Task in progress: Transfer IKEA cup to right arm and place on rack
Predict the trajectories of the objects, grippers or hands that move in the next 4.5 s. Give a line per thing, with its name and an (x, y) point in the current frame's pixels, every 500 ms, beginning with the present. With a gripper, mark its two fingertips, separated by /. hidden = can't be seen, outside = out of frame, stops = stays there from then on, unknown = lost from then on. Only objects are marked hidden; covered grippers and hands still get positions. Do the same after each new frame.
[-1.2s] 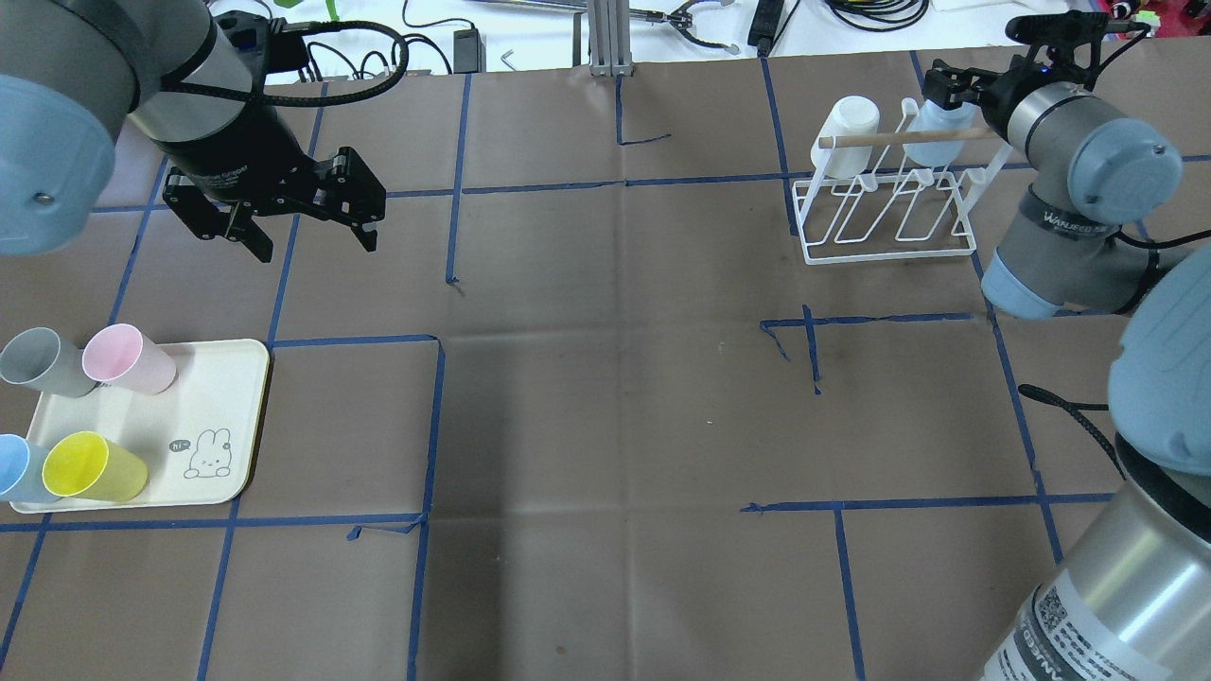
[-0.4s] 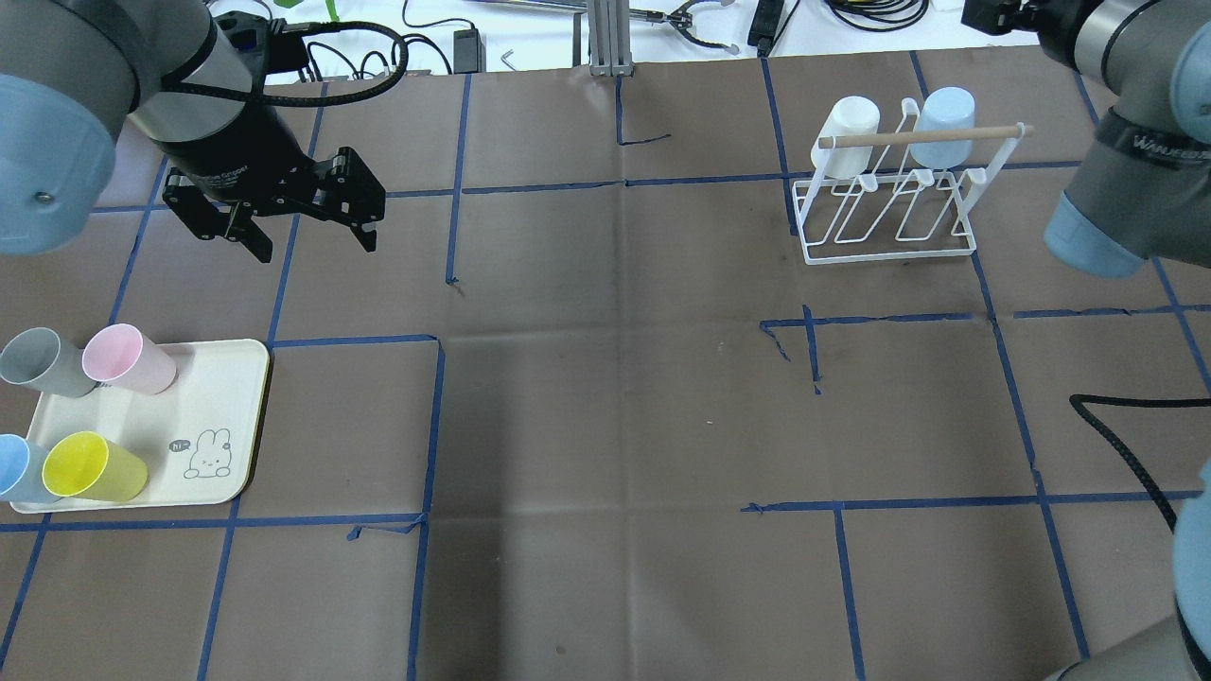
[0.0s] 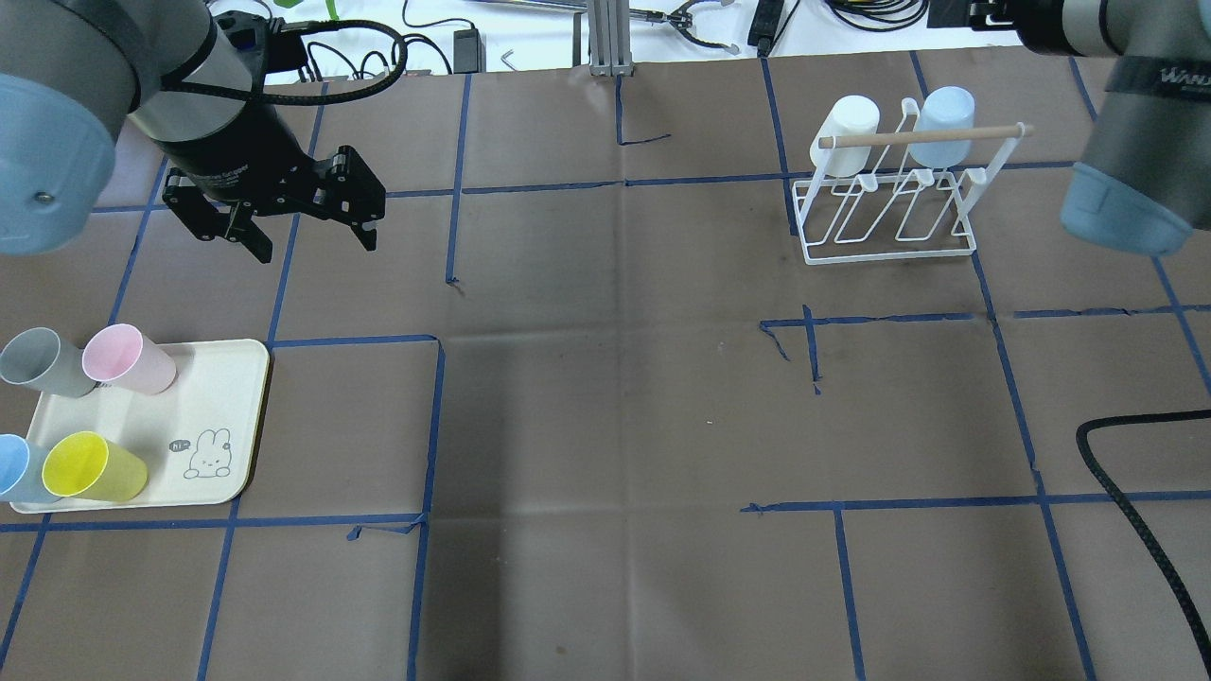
robot's right gripper: (938, 12)/(1022, 10) (915, 89)/(1000, 92) (875, 187)/(968, 192) (861, 227)/(960, 233) (843, 226)/(946, 229) (830, 229)/(932, 229) stops

